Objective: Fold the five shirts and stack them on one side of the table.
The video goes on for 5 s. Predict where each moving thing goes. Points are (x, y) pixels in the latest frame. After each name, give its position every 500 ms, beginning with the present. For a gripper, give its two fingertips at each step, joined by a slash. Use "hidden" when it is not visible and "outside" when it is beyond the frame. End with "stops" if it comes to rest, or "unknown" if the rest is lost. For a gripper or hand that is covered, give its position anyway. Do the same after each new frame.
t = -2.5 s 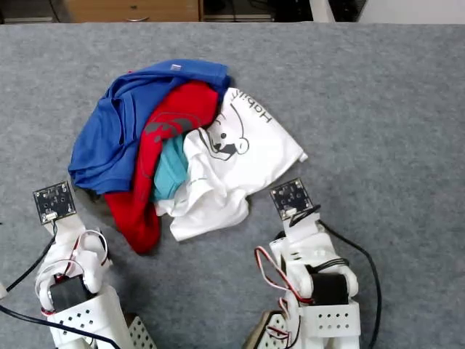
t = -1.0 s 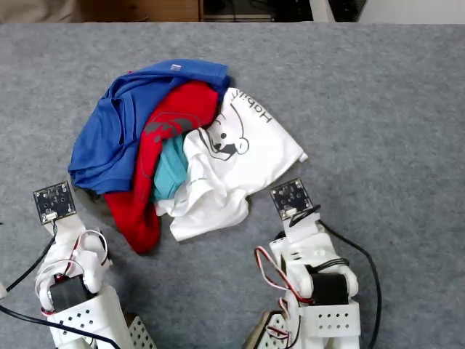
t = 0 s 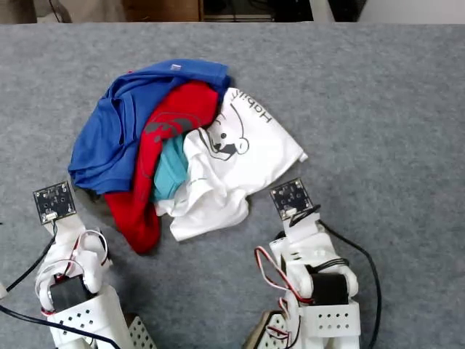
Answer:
left gripper: (93, 246)/(86, 248) (93, 246)/(86, 248) (95, 244)/(88, 246) (87, 215)/(80, 217) (76, 171)/(67, 173) (81, 174)/(72, 177) (80, 181)/(72, 184) (77, 180)/(69, 182) (72, 181)/(63, 184) (70, 198)/(61, 201) (70, 198)/(61, 201)
right gripper: (285, 236)/(292, 234) (285, 236)/(292, 234) (285, 236)/(292, 234) (285, 236)/(292, 234) (285, 236)/(292, 234) (285, 236)/(292, 234) (285, 236)/(292, 234) (285, 236)/(292, 234) (285, 236)/(292, 234) (283, 237)/(291, 235) (263, 240)/(270, 236)

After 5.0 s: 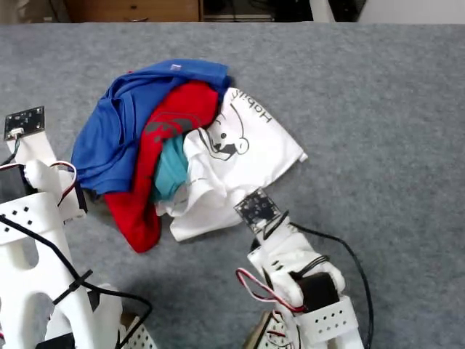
blue shirt: (135, 120) (135, 120) (135, 120) (135, 120) (139, 117) (149, 108) (159, 105) (173, 124) (176, 127) (174, 120) (192, 76)
red shirt: (156, 156) (156, 156) (156, 156) (156, 156) (161, 154) (172, 148) (184, 145) (194, 156) stops
teal shirt: (169, 161) (169, 161) (169, 161) (169, 161) (177, 157) (195, 147) (212, 140) (228, 152) (231, 154) stops
left gripper: (70, 198)/(61, 201) (70, 198)/(61, 201) (56, 205)/(48, 209) (43, 212)/(35, 217) (36, 216)/(28, 221) (38, 214)/(30, 219) (39, 212)/(32, 217) (39, 212)/(32, 217) (32, 218)/(25, 223) stops
right gripper: (263, 240)/(270, 236) (270, 193)/(279, 189) (222, 167)/(234, 160) (173, 141)/(188, 131) (152, 116)/(168, 105) (173, 92)/(184, 86) (189, 75)/(199, 71) (183, 86)/(205, 75) (163, 112)/(177, 104) (171, 98)/(179, 94) (206, 59)/(213, 56)

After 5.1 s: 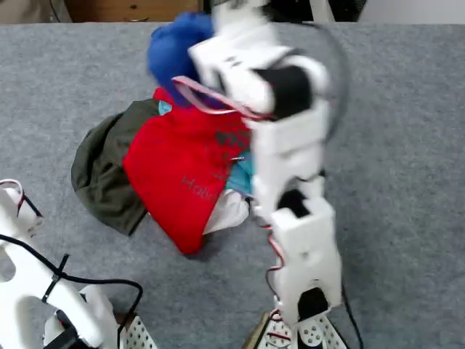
blue shirt: (196, 65) (378, 76) (398, 129) (387, 145) (374, 154) (369, 156) stops
red shirt: (196, 158) (196, 158) (196, 158) (192, 157) (182, 154) (104, 151) (45, 155) stops
teal shirt: (231, 154) (231, 154) (231, 154) (225, 153) (210, 152) (157, 148) (131, 144) (131, 144) (131, 144) (119, 127) (100, 125)
dark olive shirt: (120, 167) (120, 167) (120, 167) (118, 167) (112, 167) (63, 183) (25, 204) stops
left gripper: (31, 218)/(23, 223) (93, 156)/(71, 171) (179, 118)/(134, 127) (200, 131)/(167, 139) (176, 134)/(164, 138) (91, 137)/(84, 140) (66, 134)/(51, 140) (156, 116)/(121, 125) (158, 142)/(148, 145) (92, 101)/(84, 105) (63, 83)/(51, 93)
right gripper: (214, 51)/(221, 48) (401, 36)/(409, 38) (414, 97)/(421, 100) (396, 121)/(403, 124) (364, 140)/(371, 142) (353, 147)/(360, 148) stops

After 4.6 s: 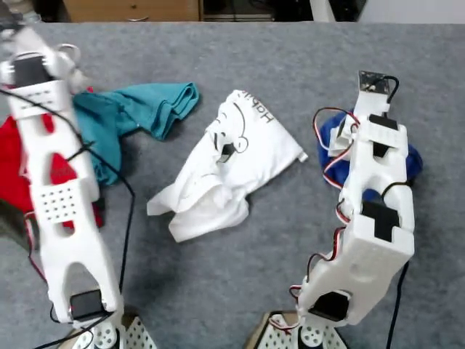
teal shirt: (116, 124) (96, 126) (76, 128) (60, 129) (60, 129) (60, 129) (60, 129) (60, 129) (62, 131) stops
white shirt with bear print: (231, 167) (231, 167) (231, 167) (231, 167) (231, 167) (230, 166) (174, 127) (25, 113) (30, 126) (33, 133) (32, 129)
left gripper: (78, 93)/(71, 97) (59, 80)/(46, 92) (40, 67)/(20, 87) (61, 73)/(34, 96) (206, 141)/(175, 148) (214, 161)/(207, 161) (151, 92)/(144, 95) (4, 91)/(0, 96) (10, 107)/(4, 113) (32, 115)/(7, 131) (12, 83)/(0, 109)

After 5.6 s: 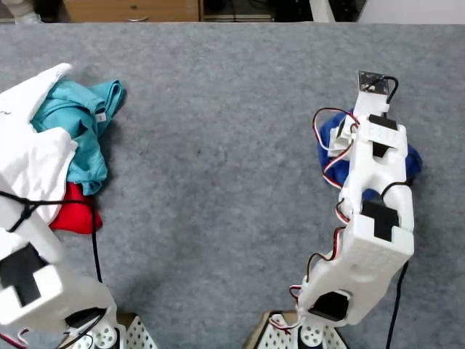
blue shirt: (369, 156) (366, 155) (340, 141) (290, 101) (281, 113) stops
left gripper: outside (43, 73)/(21, 82) (109, 84)/(91, 89) (147, 100)/(136, 105) (165, 123)/(156, 128) (167, 134)/(159, 137) stops
right gripper: (353, 147)/(360, 148) (345, 144)/(353, 145) (304, 117)/(312, 117) (265, 65)/(273, 64) (263, 90)/(271, 88) (265, 96)/(273, 94) (262, 96)/(276, 93) (277, 87)/(294, 84) (294, 78)/(314, 76) (288, 85)/(308, 83) (291, 83)/(310, 82)

